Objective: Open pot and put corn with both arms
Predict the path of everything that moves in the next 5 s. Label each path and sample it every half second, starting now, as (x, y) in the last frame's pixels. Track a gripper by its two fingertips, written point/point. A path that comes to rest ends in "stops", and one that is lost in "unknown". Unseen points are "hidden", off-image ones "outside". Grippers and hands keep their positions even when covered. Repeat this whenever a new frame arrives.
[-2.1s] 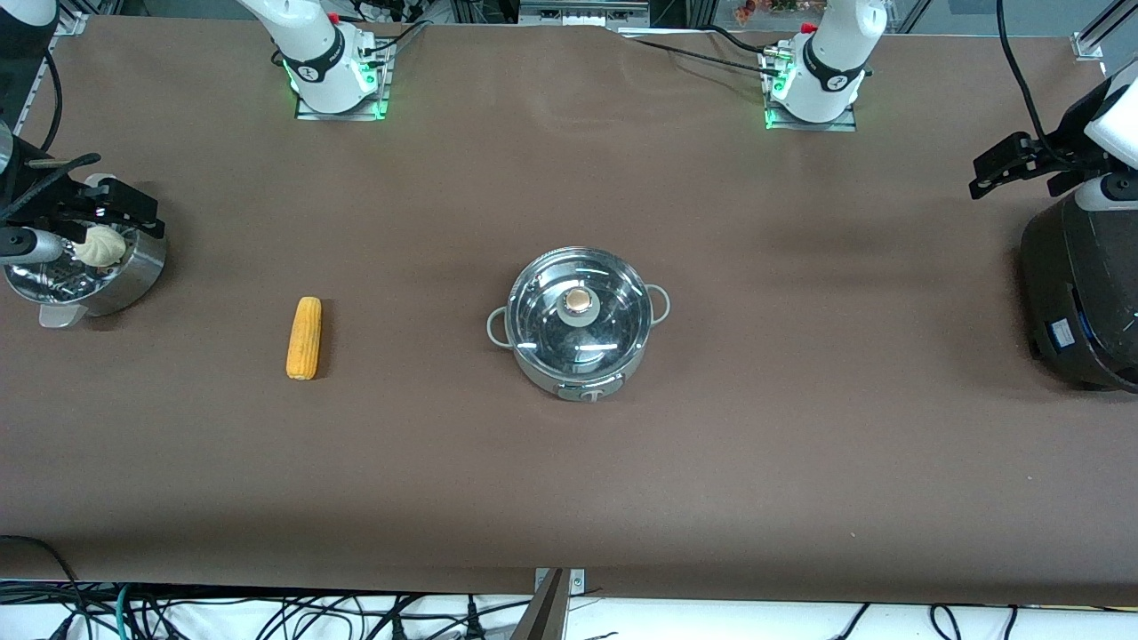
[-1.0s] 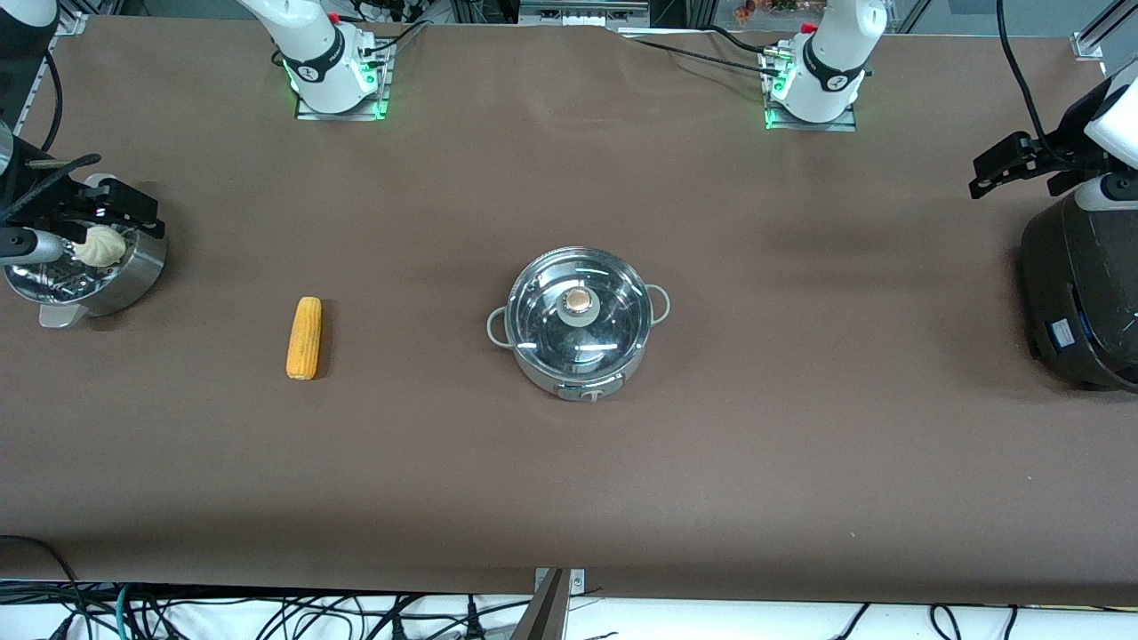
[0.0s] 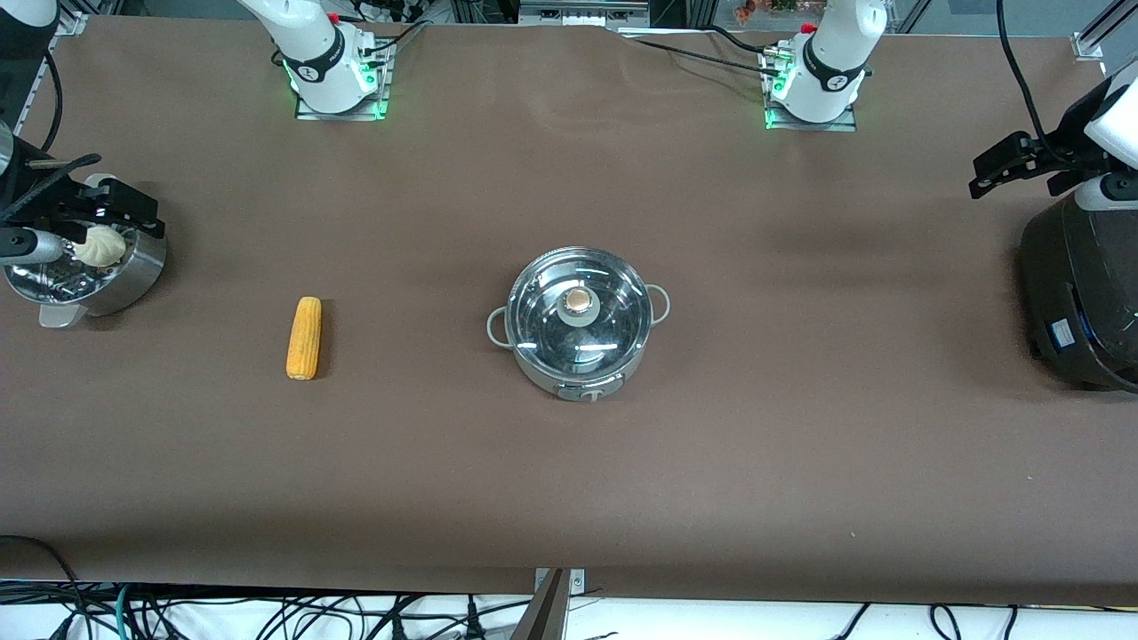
robot's left gripper: (974, 191)/(1048, 188) (974, 191)/(1048, 188) (974, 190)/(1048, 188) (974, 189)/(1047, 187) (974, 189)/(1047, 186) (973, 188)/(1046, 186) (973, 188)/(1046, 185) (972, 187)/(1045, 185) (963, 195)/(1036, 194) (874, 227)/(939, 235) (687, 260)/(746, 258)
robot's right gripper: (87, 236)/(158, 232) (87, 236)/(158, 232) (87, 236)/(158, 232) (87, 236)/(158, 232) (87, 236)/(158, 232) (87, 237)/(158, 232) (87, 237)/(158, 232) (124, 278)/(189, 274) (213, 339)/(270, 335) (260, 352)/(309, 349) (268, 347)/(314, 346)

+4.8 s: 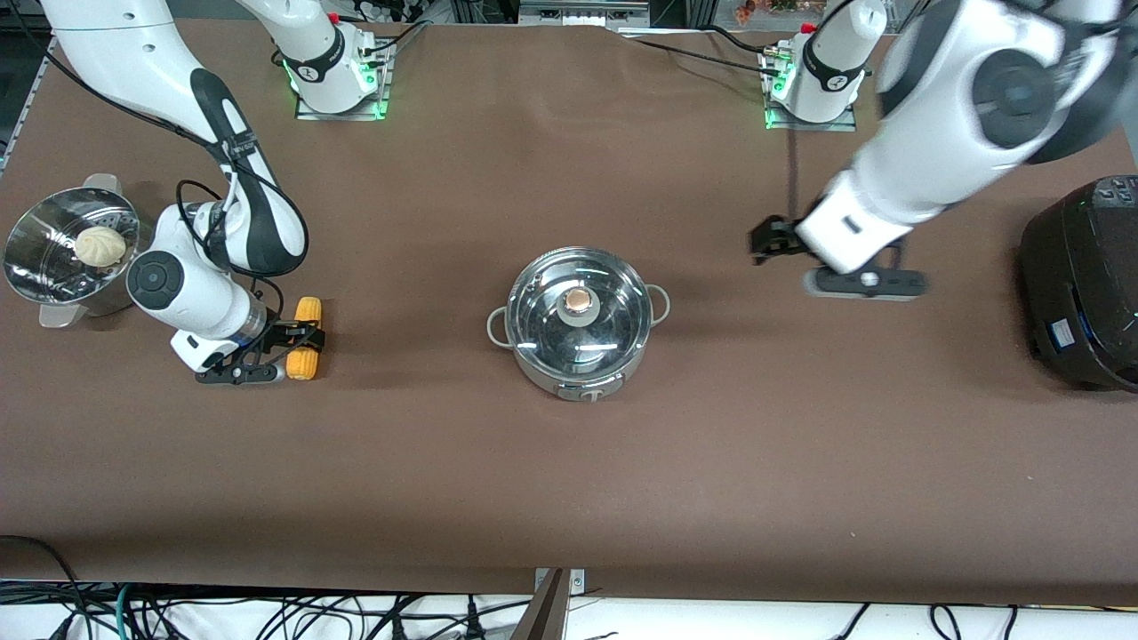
yellow corn cob: (304, 338) (304, 338) (304, 338) (304, 334) (270, 319) (237, 303) (248, 300) (268, 297) (329, 289) (453, 278) (550, 286)
glass pot lid with knob: (578, 311) (578, 311) (578, 311) (578, 311) (578, 311) (578, 311) (582, 311) (608, 311) (703, 309) (823, 310) (866, 318)
robot's left gripper: (759, 258)/(820, 261) (618, 265)/(676, 258) (569, 305)/(622, 294) (554, 308)/(605, 297) (558, 308)/(597, 300) (564, 308)/(591, 302) (566, 305)/(593, 299) (581, 292)/(609, 285) (693, 308)/(725, 302) (818, 301)/(850, 301) (884, 313)/(912, 316)
robot's right gripper: (268, 349)/(315, 347) (269, 346)/(315, 346) (283, 345)/(314, 345) (290, 343)/(311, 342) (260, 327)/(276, 326) (225, 312)/(244, 311) (238, 308)/(257, 306) (256, 308)/(276, 306) (301, 300)/(321, 298) (451, 291)/(470, 290) (547, 291)/(565, 290)

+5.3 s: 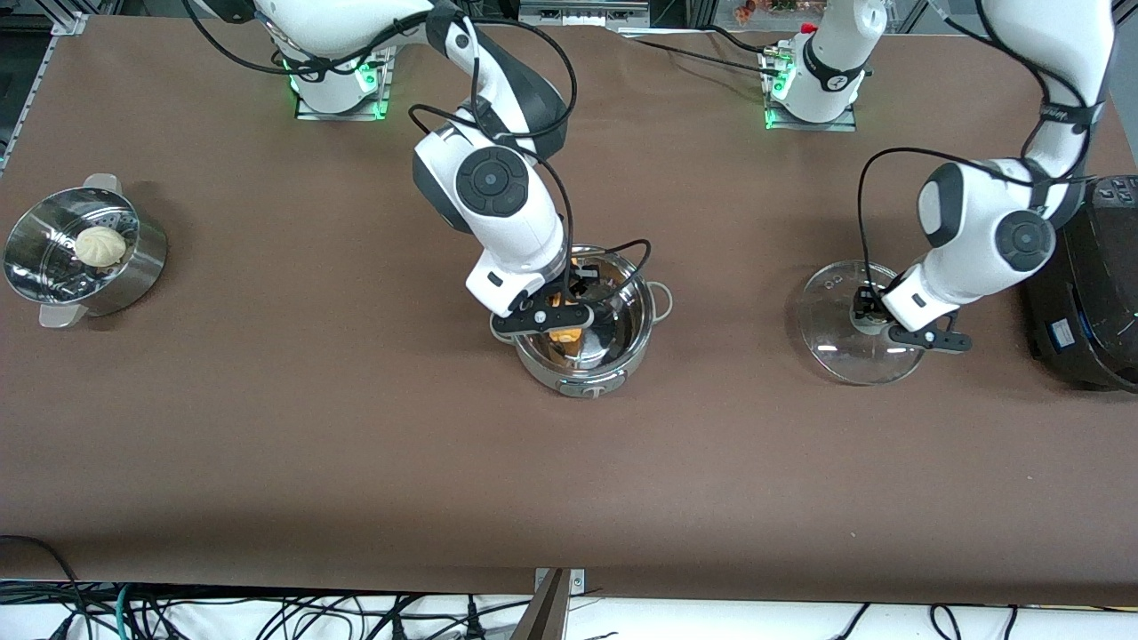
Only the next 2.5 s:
yellow corn cob: (567, 299) (573, 310) (579, 321) (586, 329) stops
robot's left gripper: (860, 314)/(886, 318) (851, 313)/(875, 316) (851, 303)/(900, 310) (907, 284)/(963, 289) (985, 205)/(1057, 213) (1025, 155)/(1106, 163)
robot's right gripper: (553, 302)/(571, 301) (563, 317)/(580, 314) (569, 314)/(592, 310) (541, 314)/(593, 305) (394, 293)/(458, 283) (181, 275)/(254, 273)

